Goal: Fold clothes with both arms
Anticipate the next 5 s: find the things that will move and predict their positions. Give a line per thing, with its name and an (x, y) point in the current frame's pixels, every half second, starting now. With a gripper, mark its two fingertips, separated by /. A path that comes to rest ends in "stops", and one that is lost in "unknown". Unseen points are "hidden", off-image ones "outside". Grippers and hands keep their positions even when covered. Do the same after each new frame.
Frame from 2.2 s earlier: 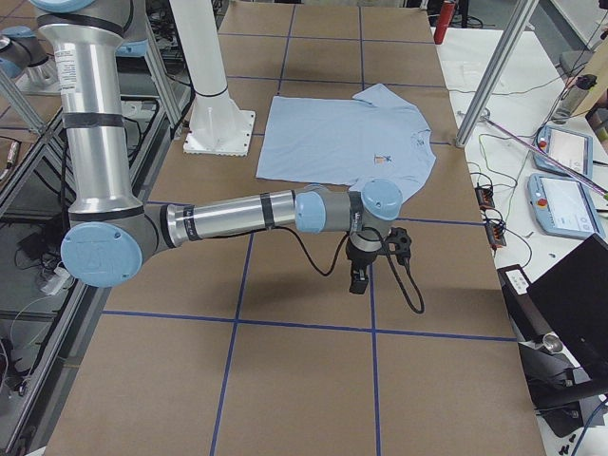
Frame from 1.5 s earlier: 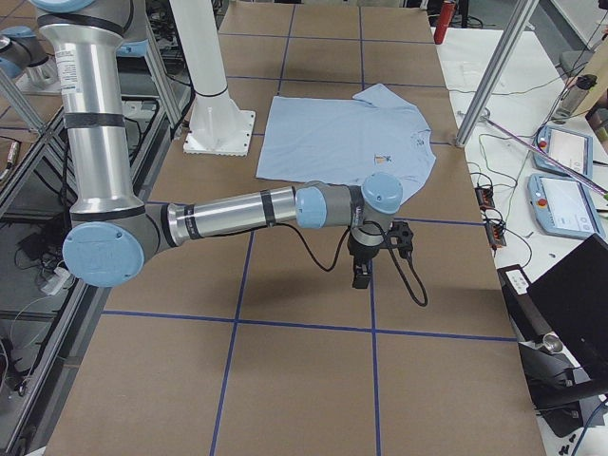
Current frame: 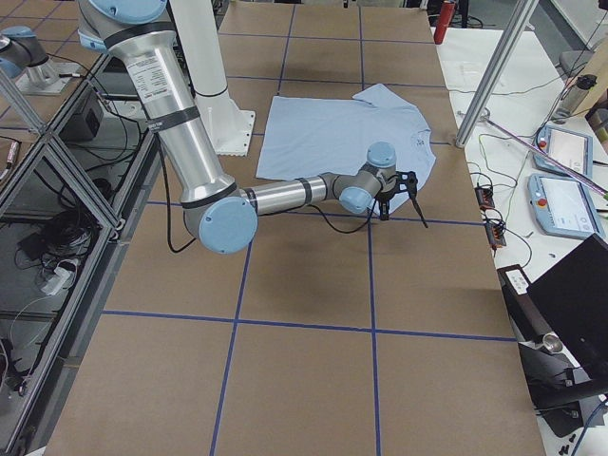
robot's left gripper: (354, 2)/(346, 9) (354, 3)/(346, 9) (355, 2)/(347, 9) (355, 2)/(347, 8) (355, 2)/(347, 8) (355, 2)/(347, 8) (355, 2)/(347, 8) (356, 1)/(347, 7) (356, 1)/(347, 7) (361, 5)/(355, 11) (376, 35)/(375, 41)
robot's right gripper: (384, 202)/(385, 219) (382, 207)/(382, 216) (382, 209)/(383, 217) (386, 210)/(387, 218) (387, 214)/(388, 221) (386, 215)/(386, 217) (385, 214)/(385, 215) (390, 186)/(390, 186) (390, 150)/(390, 150) (395, 144)/(393, 151) (384, 124)/(381, 144)

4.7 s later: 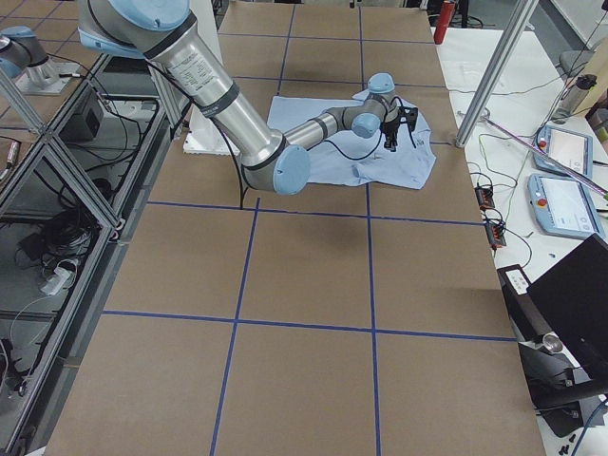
robot's left gripper: (365, 14)/(361, 20) (383, 43)/(381, 49) (389, 63)/(387, 71) (392, 72)/(390, 79) (388, 77)/(387, 83) (385, 77)/(384, 83) (380, 82)/(379, 88) (379, 85)/(379, 86) (379, 86)/(379, 86) (378, 104)/(378, 104) (385, 111)/(385, 111)
robot's right gripper: (394, 138)/(392, 149) (380, 122)/(376, 143) (376, 129)/(372, 150) (372, 133)/(368, 154) (372, 141)/(368, 163) (377, 147)/(375, 169) (379, 150)/(376, 172) (378, 151)/(376, 173) (377, 155)/(374, 177) stops

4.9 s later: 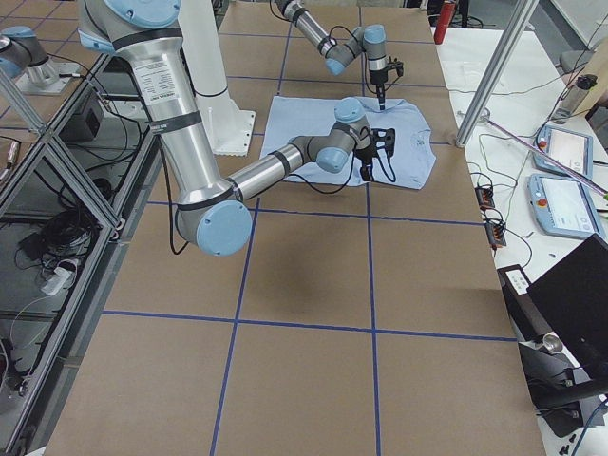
robot's left gripper: (384, 111)/(384, 111) (385, 114)/(385, 115) (376, 105)/(377, 111) (355, 98)/(355, 102) (346, 91)/(346, 95) (335, 89)/(337, 92) (328, 94)/(331, 98) (325, 100)/(327, 104) (325, 100)/(327, 103) (324, 99)/(325, 101) (320, 98)/(323, 101)
robot's right gripper: (374, 158)/(372, 180) (375, 159)/(372, 181) (367, 152)/(363, 173) (342, 145)/(334, 165) (310, 139)/(298, 157) (289, 152)/(277, 169) (278, 156)/(265, 172) (273, 162)/(261, 177) (268, 169)/(263, 175) (265, 172)/(264, 173) (265, 171)/(256, 181)

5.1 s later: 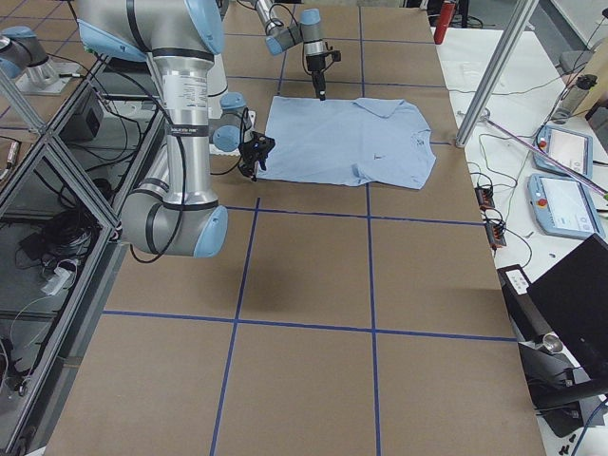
robot's left gripper: (320, 98)/(323, 101) (320, 98)/(323, 102) (320, 98)/(324, 101) (309, 100)/(313, 102) (285, 95)/(286, 100) (275, 93)/(276, 101) (270, 94)/(271, 103) (272, 95)/(273, 103) (274, 96)/(275, 103) stops
robot's right gripper: (264, 171)/(255, 181) (262, 172)/(255, 181) (260, 175)/(259, 176) stops

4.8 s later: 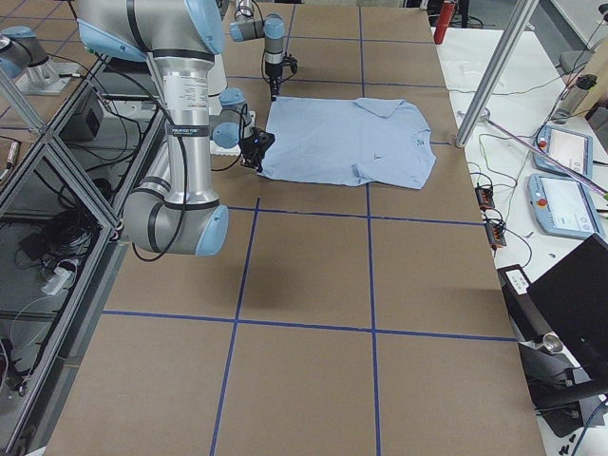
light blue t-shirt: (347, 142) (342, 141) (338, 139) (341, 139) (349, 140) (357, 142) (369, 142) (373, 142) stops
robot's left gripper: (274, 99)/(274, 102) (273, 98)/(273, 98) (268, 92)/(268, 92) (264, 79)/(265, 79) (292, 81)/(292, 81) (336, 88)/(336, 88) (373, 86)/(373, 86) (387, 87)/(387, 87) (392, 92)/(392, 92) stops
robot's right gripper: (261, 172)/(260, 172) (261, 171)/(261, 171) (251, 161)/(251, 161) (252, 150)/(252, 150) (289, 148)/(288, 149) (335, 153)/(335, 153) (384, 172)/(384, 172) (401, 179)/(401, 179) (403, 182)/(403, 182) (405, 183)/(405, 183) (409, 182)/(409, 182)

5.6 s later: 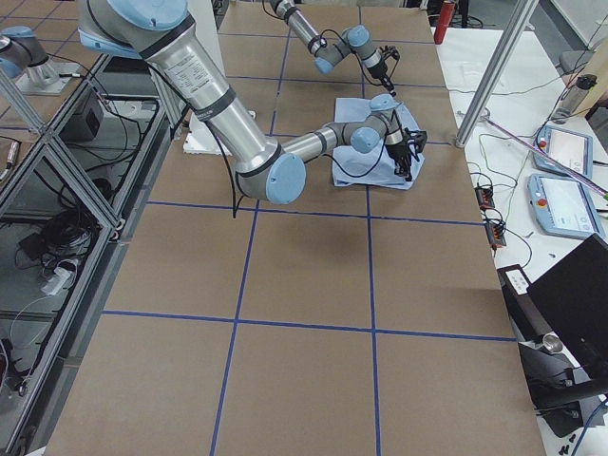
light blue t-shirt: (377, 143) (377, 143) (377, 143) (377, 143) (377, 143) (374, 144) (366, 147) (346, 152) (308, 158) (290, 162) (290, 162)
robot's left gripper: (394, 95)/(395, 96) (395, 94)/(396, 96) (395, 94)/(396, 96) (394, 94)/(396, 96) (394, 94)/(396, 96) (393, 94)/(395, 96) (392, 95)/(394, 97) (383, 96)/(384, 98) (373, 93)/(374, 94) (349, 86)/(351, 86) (322, 102)/(328, 105)
robot's right gripper: (410, 181)/(409, 181) (407, 175)/(405, 181) (368, 167)/(363, 177) (351, 170)/(343, 180) (343, 176)/(335, 185) (339, 179)/(338, 181) (320, 172)/(320, 173) (264, 157)/(264, 158) (225, 152)/(224, 153) (253, 152)/(244, 164) (297, 148)/(284, 165)

